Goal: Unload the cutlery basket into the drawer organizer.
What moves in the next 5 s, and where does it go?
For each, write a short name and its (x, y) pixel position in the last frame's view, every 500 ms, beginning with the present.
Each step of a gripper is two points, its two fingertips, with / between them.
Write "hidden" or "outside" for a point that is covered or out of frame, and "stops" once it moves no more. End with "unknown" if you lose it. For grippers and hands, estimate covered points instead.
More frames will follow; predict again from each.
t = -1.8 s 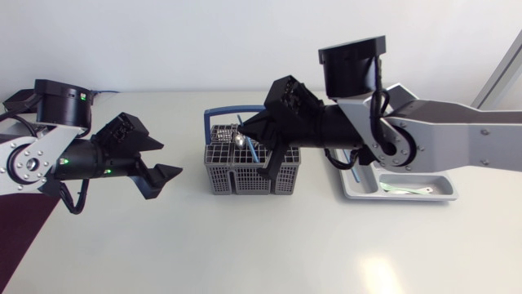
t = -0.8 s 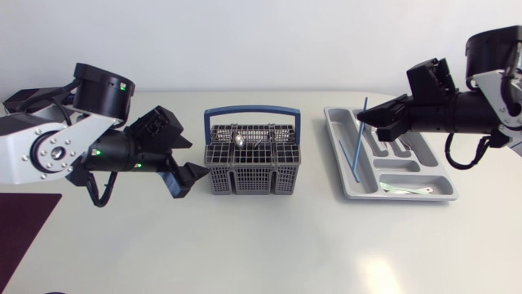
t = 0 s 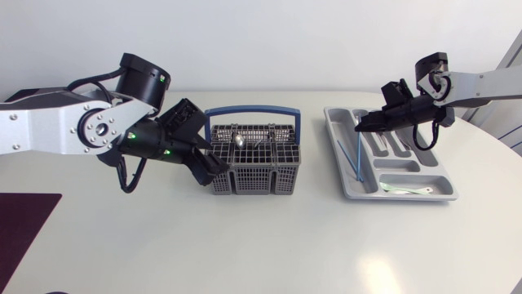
blue straw: (360, 153) (350, 170) stops
robot's left gripper: (209, 151)/(230, 176) (221, 150)/(242, 176) (237, 130)/(262, 161) (245, 141)/(267, 172) (247, 142)/(267, 168) (247, 133)/(266, 155) (252, 137)/(267, 154) (258, 143)/(263, 148) (258, 142)/(261, 145) (255, 135)/(258, 138) (252, 123)/(256, 126)
robot's right gripper: (355, 131)/(356, 131) (349, 133)/(356, 133) (350, 130)/(362, 128) (343, 136)/(357, 131) (341, 135)/(355, 130) (341, 136)/(355, 130) (340, 136)/(354, 130) (340, 140)/(354, 133) (340, 140)/(354, 133) (339, 141)/(353, 134) (311, 161)/(323, 147)

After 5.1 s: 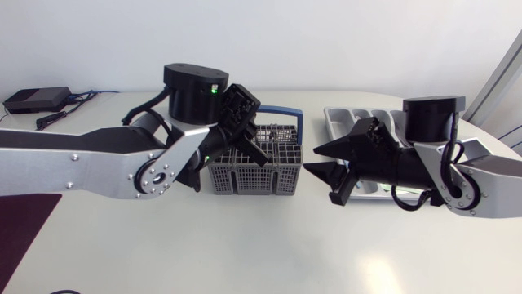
small metal spoon: hidden hidden (263, 129) (267, 133) (274, 137) (277, 139) (275, 142) (300, 137) (348, 137) (387, 155) (407, 172)
robot's left gripper: (252, 119)/(255, 122) (249, 120)/(252, 123) (254, 114)/(257, 117) (258, 114)/(262, 117) (263, 116)/(266, 118) (265, 115)/(269, 118) (266, 112)/(273, 117) (235, 86)/(266, 103) (220, 95)/(251, 116) (218, 111)/(247, 133) (221, 121)/(248, 143)
robot's right gripper: (302, 167)/(314, 152) (277, 168)/(288, 149) (270, 158)/(283, 139) (271, 153)/(283, 138) (270, 139)/(279, 129) (269, 132)/(273, 127) (269, 132)/(270, 131) (286, 136)/(286, 136) (344, 132)/(344, 132) (389, 151)/(389, 151) (398, 180)/(398, 180)

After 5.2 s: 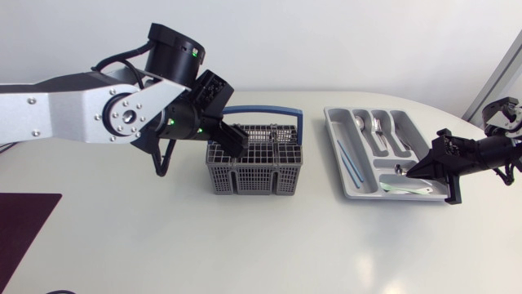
small metal spoon: (413, 176) (410, 178) (404, 186) (403, 188) (403, 188) (403, 188) (403, 188) (403, 188) (403, 188) (403, 188) hidden
robot's left gripper: (221, 124)/(248, 145) (223, 126)/(250, 148) (228, 126)/(254, 148) (231, 128)/(257, 148) (223, 138)/(248, 147) (223, 146)/(247, 154) (228, 140)/(252, 147) (232, 144)/(251, 150) (244, 147)/(250, 149) stops
robot's right gripper: (405, 178)/(405, 178) (402, 181)/(402, 181) (400, 190)/(398, 174) (392, 188)/(395, 163) (379, 202)/(382, 177) (374, 212)/(377, 186) (372, 215)/(376, 189) stops

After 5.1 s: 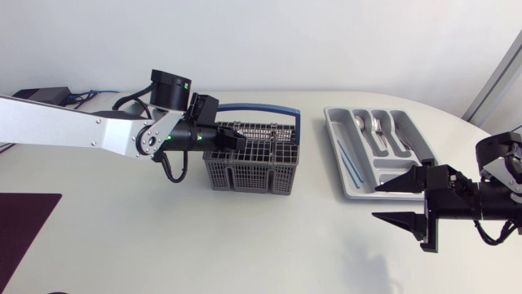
small metal spoon: hidden hidden (241, 140) (241, 133) (239, 130) (237, 126) (235, 121) (238, 125) (263, 147) (282, 164) (287, 170)
robot's left gripper: (244, 144)/(246, 145) (244, 143)/(245, 143) (246, 138)/(248, 139) (245, 127)/(247, 127) (245, 128)/(246, 128) (242, 125)/(244, 125) (238, 116)/(240, 116) (242, 121)/(243, 122) (266, 144)/(267, 145) (289, 167)/(289, 169) (291, 171)/(292, 173)
robot's right gripper: (370, 217)/(374, 191) (370, 217)/(374, 191) (370, 218)/(373, 192) (364, 216)/(367, 190) (310, 203)/(315, 178) (270, 185)/(281, 165) (268, 179)/(278, 160) (277, 171)/(286, 149) (283, 178)/(290, 152) (283, 194)/(285, 168) (282, 189)/(283, 180)

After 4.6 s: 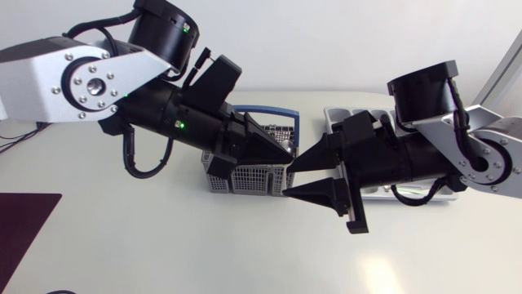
small metal spoon: (285, 167) (287, 171) (295, 174) (329, 172) (359, 173) (376, 179) (394, 186) (400, 189) stops
robot's left gripper: (291, 168)/(292, 170) (292, 172)/(293, 174) (293, 174)/(294, 176) (285, 136)/(298, 158) (255, 125)/(278, 144) (244, 134)/(268, 154) (239, 142)/(262, 163) (237, 142)/(260, 164) (234, 144)/(257, 166) (215, 134)/(239, 154) (185, 151)/(208, 173)
robot's right gripper: (281, 195)/(282, 171) (283, 187)/(283, 181) (284, 187)/(284, 186) (293, 195)/(293, 195) (366, 178)/(366, 178) (418, 182)/(418, 182) (410, 183)/(410, 183) (411, 185)/(411, 185) (411, 193)/(412, 177) (389, 180)/(396, 158) (335, 161)/(344, 144)

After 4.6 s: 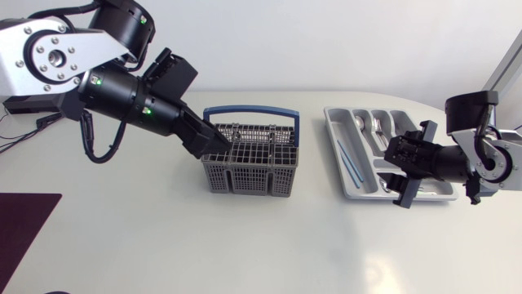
robot's left gripper: (209, 136)/(233, 157) (179, 148)/(203, 169) (185, 162)/(206, 180) (195, 162)/(216, 181) (202, 165)/(222, 186) (181, 148)/(195, 159) (198, 173)/(200, 175) (205, 177)/(207, 178) (202, 176)/(203, 178) (199, 175)/(201, 176) (183, 168)/(187, 171)
robot's right gripper: (377, 176)/(385, 155) (326, 157)/(333, 145) (299, 152)/(300, 150) (295, 152)/(296, 152) (294, 153)/(295, 153) (293, 154)/(294, 153) (293, 154)/(294, 153) (298, 163)/(298, 163) (296, 169)/(296, 168) (297, 168)/(298, 167) (318, 166)/(319, 165)

